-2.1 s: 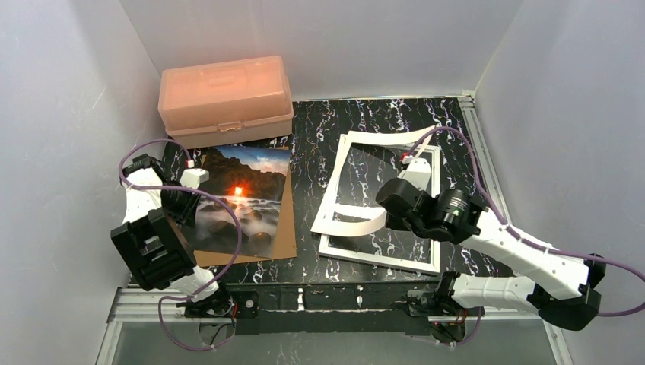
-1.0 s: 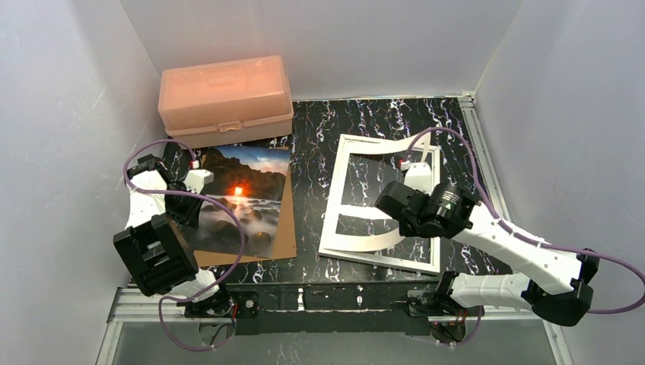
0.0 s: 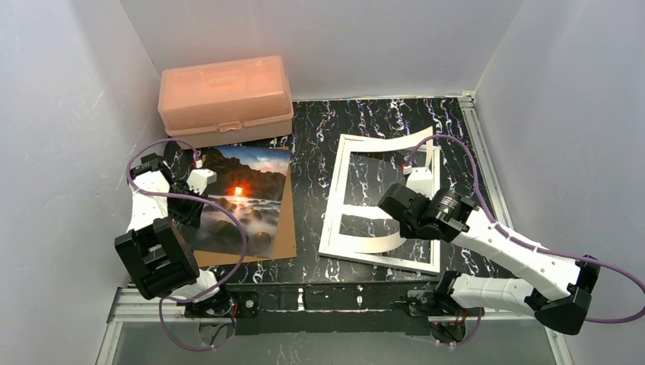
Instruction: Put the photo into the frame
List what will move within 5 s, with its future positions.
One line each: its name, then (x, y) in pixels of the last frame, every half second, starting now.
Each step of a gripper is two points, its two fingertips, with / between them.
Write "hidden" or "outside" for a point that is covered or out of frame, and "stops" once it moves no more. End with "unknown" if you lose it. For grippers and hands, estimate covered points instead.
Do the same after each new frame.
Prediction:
robot's right gripper: (410, 227)/(410, 227) (410, 232)/(410, 232) (396, 233)/(424, 234) (392, 231)/(425, 233) (391, 236)/(423, 240) (389, 231)/(421, 232) (388, 233)/(420, 234) (388, 236)/(420, 240) (390, 239)/(422, 242) (394, 244)/(426, 248) (392, 232)/(423, 234)

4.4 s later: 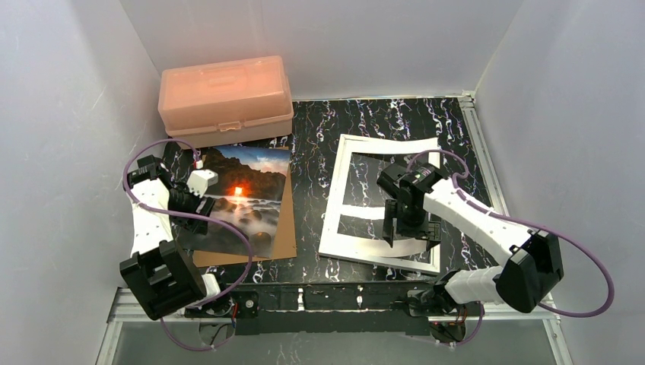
robot's left gripper: (190, 223)/(206, 232) (193, 219)/(209, 229) (236, 208)/(249, 219) (297, 199)/(313, 212) (321, 196)/(334, 205) (327, 200)/(335, 205) (328, 201)/(330, 202) (327, 199)/(332, 202) (330, 194)/(341, 201) (334, 183)/(346, 191) (335, 176)/(348, 186)
robot's right gripper: (394, 245)/(427, 248) (391, 232)/(423, 234) (394, 236)/(425, 238) (391, 233)/(422, 236) (389, 232)/(420, 235) (389, 232)/(421, 235) (390, 232)/(422, 236) (395, 233)/(426, 237) (392, 233)/(424, 236) stops

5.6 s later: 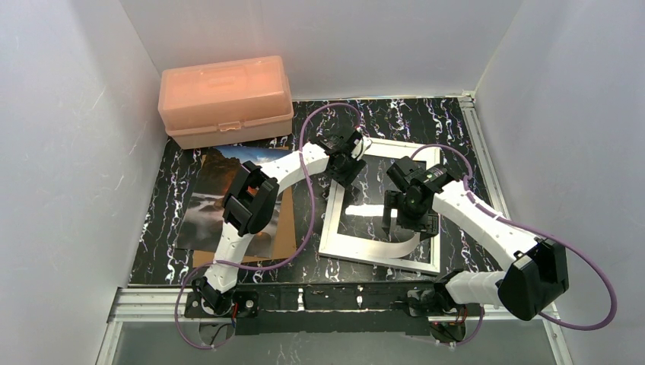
robot's left gripper: (333, 175)/(346, 184) (332, 175)/(344, 184) (333, 178)/(347, 189) (331, 178)/(344, 188) (330, 178)/(344, 188) (330, 177)/(344, 188) (322, 169)/(345, 184) (297, 163)/(322, 174) (252, 160)/(279, 169) (193, 185)/(221, 186) (149, 206)/(177, 205)
robot's right gripper: (388, 234)/(419, 238) (389, 233)/(420, 238) (389, 233)/(419, 238) (389, 233)/(420, 238) (405, 239)/(437, 243) (403, 234)/(435, 240) (404, 195)/(432, 206) (428, 189)/(452, 204) (425, 188)/(443, 207) (415, 175)/(430, 194) (355, 146)/(379, 155)

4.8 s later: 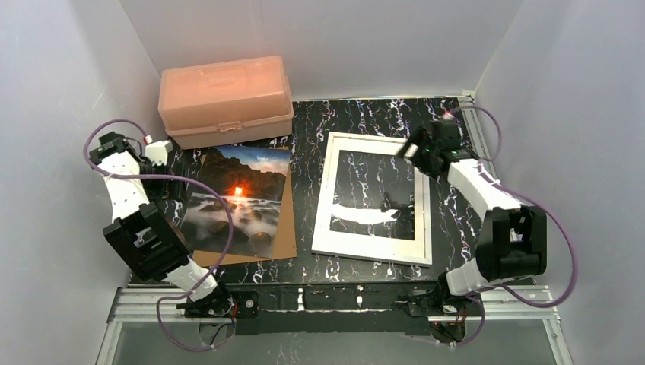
robot's left gripper: (159, 203)/(188, 201) (143, 209)/(168, 209) (155, 215)/(178, 215) (161, 210)/(183, 210) (162, 210)/(183, 211) (169, 216)/(190, 217) (169, 210)/(190, 210) (171, 208)/(191, 209) (171, 208)/(191, 209) (172, 206)/(192, 208) (176, 199)/(197, 199)
robot's right gripper: (398, 155)/(420, 169) (278, 186)/(304, 186) (271, 199)/(296, 198) (270, 196)/(294, 197) (256, 216)/(280, 217) (274, 197)/(297, 202) (269, 197)/(291, 203) (266, 195)/(288, 202) (267, 192)/(287, 201) (269, 199)/(289, 207) (283, 183)/(306, 187)

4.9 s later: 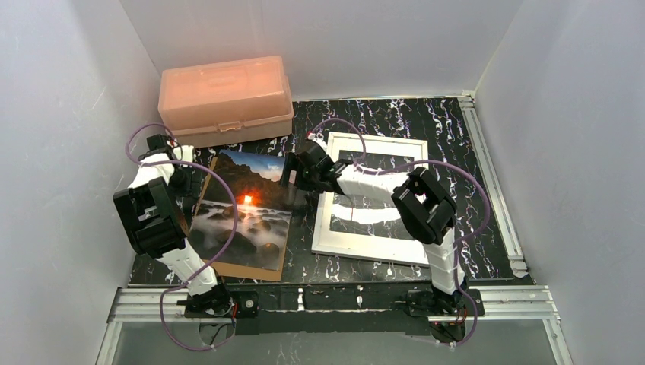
sunset landscape photo: (246, 210) (246, 210) (246, 210) (245, 211) (244, 212) (244, 213) (243, 215) (241, 216) (241, 215) (246, 204) (272, 157)
robot's left gripper: (176, 199)/(197, 199) (183, 197)/(203, 196) (190, 194)/(209, 194) (192, 193)/(209, 194) (193, 192)/(209, 194) (193, 192)/(209, 194) (194, 192)/(209, 194) (194, 192)/(209, 194) (195, 193)/(210, 196) (180, 171)/(207, 175) (214, 155)/(244, 176)
robot's right gripper: (281, 183)/(305, 188) (284, 175)/(307, 180) (278, 170)/(300, 176) (279, 167)/(298, 176) (281, 173)/(299, 182) (279, 176)/(296, 185) (271, 168)/(284, 177) (267, 179)/(278, 188) (269, 188)/(272, 189) (276, 176)/(276, 176) (280, 142)/(280, 142)

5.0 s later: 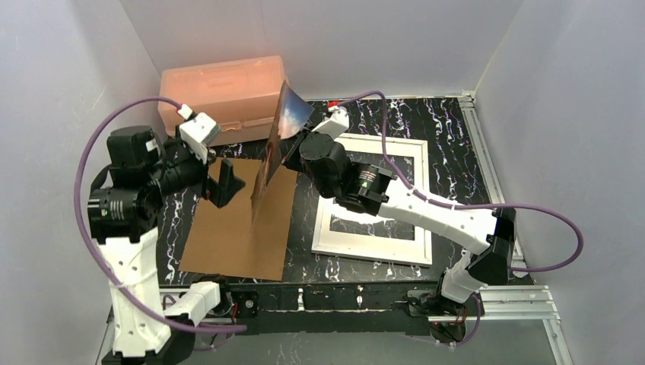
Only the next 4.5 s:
sunset landscape photo: (274, 153) (278, 162) (269, 162) (257, 170) (248, 175) (247, 162) (246, 150) (248, 136) (248, 128) (234, 121)
robot's left gripper: (217, 157)/(246, 179) (246, 186)/(268, 211) (252, 176)/(267, 190) (249, 175)/(250, 176) (235, 163)/(236, 164) (239, 166)/(241, 167) (238, 150)/(239, 151) (241, 131)/(243, 132) (230, 134)/(232, 135) (222, 125)/(223, 126)
robot's right gripper: (281, 141)/(281, 141) (285, 140)/(285, 140) (277, 135)/(277, 135) (257, 143)/(283, 149) (320, 178)/(333, 166) (348, 133)/(371, 122) (335, 170)/(354, 170) (303, 160)/(310, 163) (285, 141)/(281, 147) (282, 140)/(276, 144)

